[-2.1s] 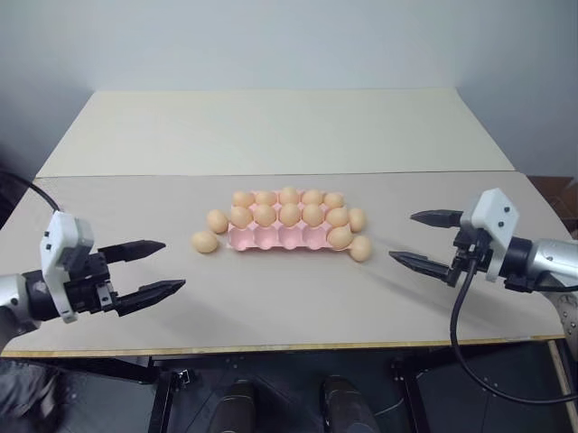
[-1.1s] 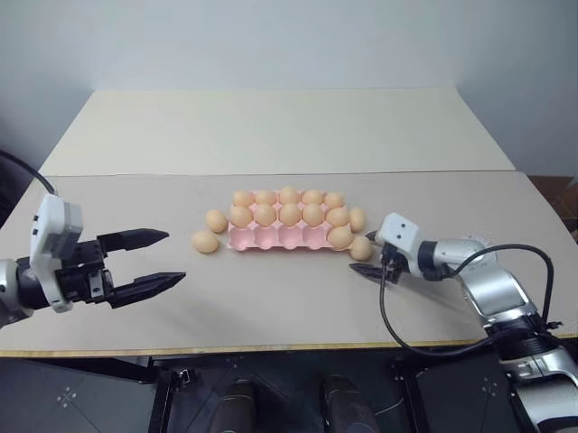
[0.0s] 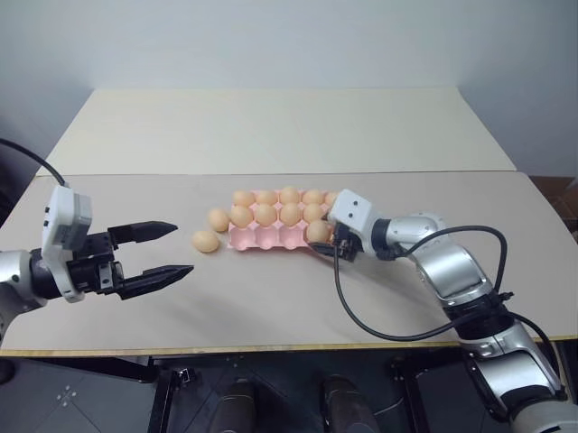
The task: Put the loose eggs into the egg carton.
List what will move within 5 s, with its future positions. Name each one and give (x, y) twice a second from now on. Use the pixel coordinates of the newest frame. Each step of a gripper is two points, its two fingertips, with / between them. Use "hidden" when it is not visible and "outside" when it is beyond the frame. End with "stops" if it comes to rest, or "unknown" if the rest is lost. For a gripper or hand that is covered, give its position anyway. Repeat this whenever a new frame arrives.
light brown egg: hidden (360, 220) (355, 218) (355, 218) (358, 219) (336, 212) (299, 207) (288, 230) (289, 235) stops
left gripper: (178, 227)/(194, 267) (165, 218)/(184, 256) (154, 211)/(173, 249) (160, 215)/(179, 254) (161, 215)/(180, 256) (165, 215)/(184, 255) (169, 216)/(188, 255) (158, 223)/(178, 260) (128, 227)/(151, 257) (150, 227)/(172, 255) (197, 226)/(219, 247)
right gripper: (320, 221)/(307, 244) (395, 199)/(371, 235) (413, 216)/(390, 251) (374, 207)/(359, 239) (361, 207)/(351, 233) (337, 201)/(326, 225) (302, 195)/(290, 220) (309, 211)/(295, 235) (384, 187)/(361, 225) (394, 207)/(373, 247) (391, 201)/(368, 239)

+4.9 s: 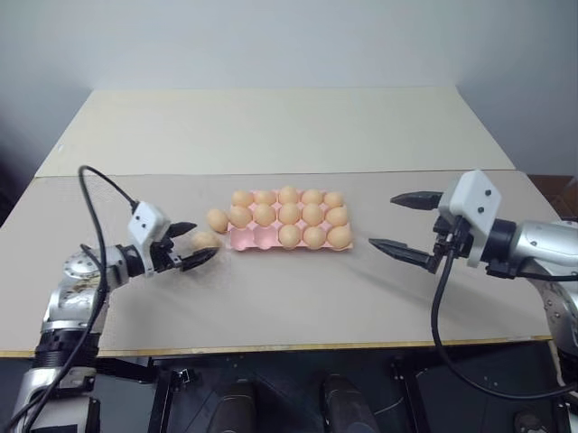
light brown egg: (205, 242) (202, 237) (221, 210) (256, 228) (264, 235) stops
light brown egg: (218, 220) (218, 220) (225, 219) (222, 219) (218, 220) (220, 219) (222, 219) (222, 219) (223, 218) (221, 218) (209, 204)
left gripper: (197, 225)/(219, 248) (199, 229)/(217, 243) (215, 201)/(238, 220) (241, 202)/(261, 229) (172, 180)/(197, 214) (140, 216)/(169, 250) (170, 200)/(200, 222) (207, 207)/(228, 230) (217, 209)/(234, 232) (217, 210)/(234, 226) (209, 193)/(228, 213)
right gripper: (390, 200)/(368, 239) (392, 202)/(368, 241) (395, 199)/(369, 239) (395, 197)/(369, 237) (401, 198)/(375, 238) (397, 200)/(374, 239) (396, 197)/(373, 236) (395, 194)/(369, 235) stops

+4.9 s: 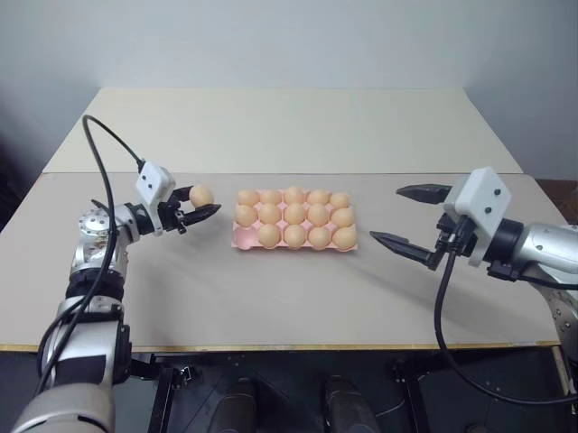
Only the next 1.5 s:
light brown egg: (201, 197) (240, 231) (238, 237) (244, 236)
left gripper: (200, 188)/(221, 206) (247, 215)/(256, 241) (207, 189)/(224, 223) (137, 219)/(165, 251)
right gripper: (396, 191)/(369, 232) (396, 190)/(368, 231) (396, 192)/(369, 232) (409, 199)/(384, 235)

